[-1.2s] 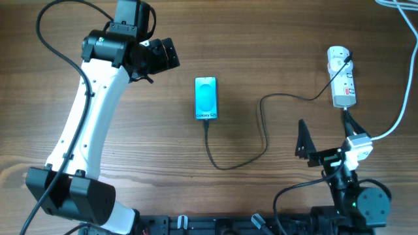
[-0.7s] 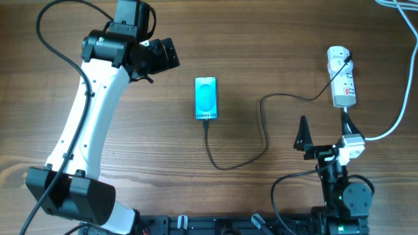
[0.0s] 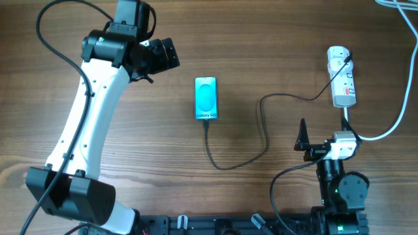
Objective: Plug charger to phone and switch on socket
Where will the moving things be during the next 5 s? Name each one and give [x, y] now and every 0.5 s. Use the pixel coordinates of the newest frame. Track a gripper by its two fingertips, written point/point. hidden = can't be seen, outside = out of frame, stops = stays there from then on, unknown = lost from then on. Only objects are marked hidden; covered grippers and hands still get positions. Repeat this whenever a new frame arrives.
robot's left gripper: [139, 70]/[173, 59] [139, 70]/[173, 59] [133, 84]/[167, 73] [143, 119]/[174, 119] [138, 125]/[171, 131] [129, 121]/[161, 126] [117, 117]/[151, 122] [111, 125]/[146, 125] stops

